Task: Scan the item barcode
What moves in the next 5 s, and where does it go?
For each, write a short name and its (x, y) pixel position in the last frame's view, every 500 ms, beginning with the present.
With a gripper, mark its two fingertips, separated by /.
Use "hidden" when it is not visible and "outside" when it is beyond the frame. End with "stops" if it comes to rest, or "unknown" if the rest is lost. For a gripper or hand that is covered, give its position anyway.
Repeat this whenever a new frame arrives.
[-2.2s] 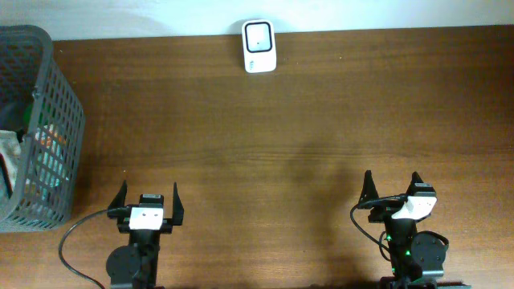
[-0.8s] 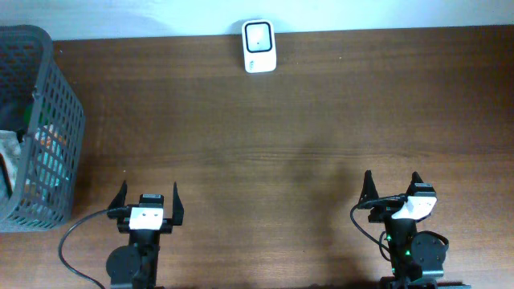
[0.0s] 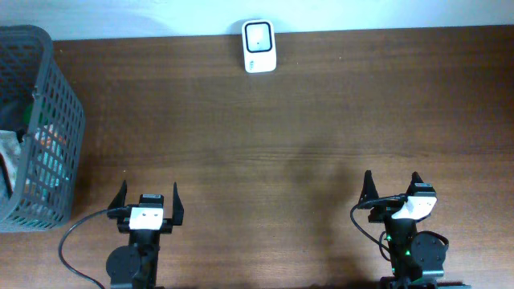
robot's left gripper: (128, 181)/(173, 184) (128, 181)/(173, 184) (128, 181)/(173, 184) (128, 181)/(173, 184) (124, 179)/(171, 181) (125, 101)/(174, 111) (133, 76)/(179, 83) outside/(13, 77) outside/(19, 103) outside/(27, 104) (0, 130)/(35, 111)

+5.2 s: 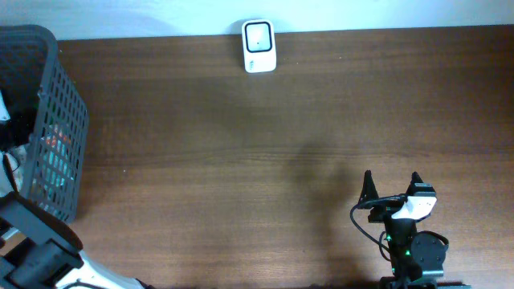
small orange tissue pack: (53, 138) (53, 138) (53, 138) (53, 138) (53, 138) (53, 138) hidden hidden hidden (245, 121) (257, 151)
robot's left gripper: (13, 133)/(46, 119) (36, 135)/(61, 127) (39, 127)/(46, 124) outside outside (29, 155)/(45, 139) (42, 159)/(55, 146) (45, 150)/(45, 150) outside (199, 105)/(199, 105) (260, 158)/(260, 158)

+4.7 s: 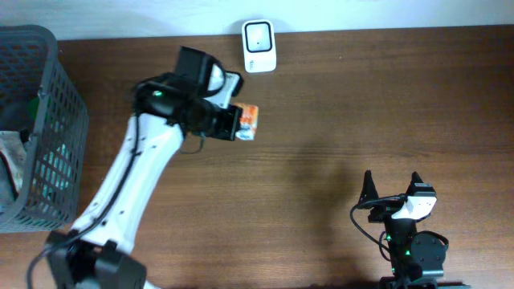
small orange tissue pack: (245, 121) (264, 170) (260, 177) stops
white tube with gold cap: (14, 162) (14, 162) (14, 162) hidden (14, 162) (14, 162) (14, 162) (14, 162) (14, 162) hidden (221, 147)
robot's left gripper: (239, 126)/(239, 126) (260, 172)/(260, 172) (261, 128)/(279, 135) (121, 39)/(159, 40) outside outside outside/(14, 131) (7, 179)/(27, 163) (24, 173)/(28, 170) (14, 51)/(20, 49) (220, 155)/(224, 156)

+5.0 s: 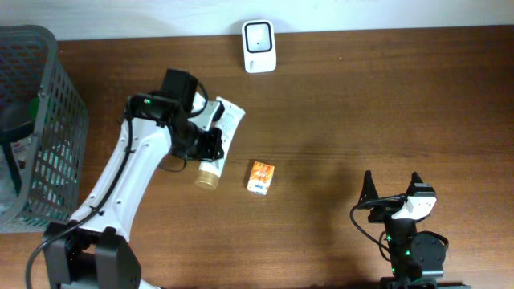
small orange tissue pack: (260, 177) (266, 178) (273, 179) stops
white tube with gold cap: (219, 143) (233, 166) (240, 172) stops
robot's left gripper: (218, 153)/(222, 153) (232, 176)/(238, 176) (232, 170)/(250, 169) (0, 69)/(45, 49) (3, 122)/(40, 101) (27, 121)/(61, 106) (39, 120)/(60, 111) (20, 113)/(47, 103) (26, 117)/(60, 104) (37, 113)/(59, 105) outside/(24, 74)

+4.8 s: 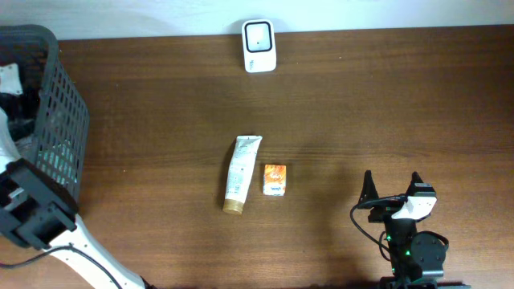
jar with green lid: hidden (10, 46) (186, 116) (206, 136) (210, 140) stops
robot's left gripper: (33, 110)/(55, 102) outside/(3, 37) (168, 103)/(193, 103) (205, 136)/(226, 141) (188, 117)/(224, 125) (34, 51)/(88, 42) outside/(20, 116) (37, 179)/(58, 163) outside (21, 158)/(40, 139) (48, 171)/(62, 162)

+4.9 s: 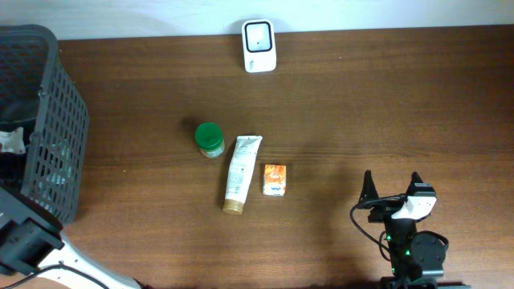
small teal packet: hidden (14, 113) (28, 57) (195, 120) (298, 159) stops
large green and white pouch: (26, 165) (19, 166) (17, 167) (17, 167) (17, 167) (17, 167) (17, 167) (17, 167) (17, 167) (62, 121) (108, 75)
robot's left gripper: (47, 175)/(64, 164) (49, 152)/(49, 152) (50, 34)/(50, 34) (271, 136)/(271, 136) (286, 147)/(304, 150) (191, 66)/(219, 70) (22, 40)/(58, 27) outside/(3, 153) (1, 192)/(34, 179) (25, 182)/(25, 182) (28, 44)/(28, 44)

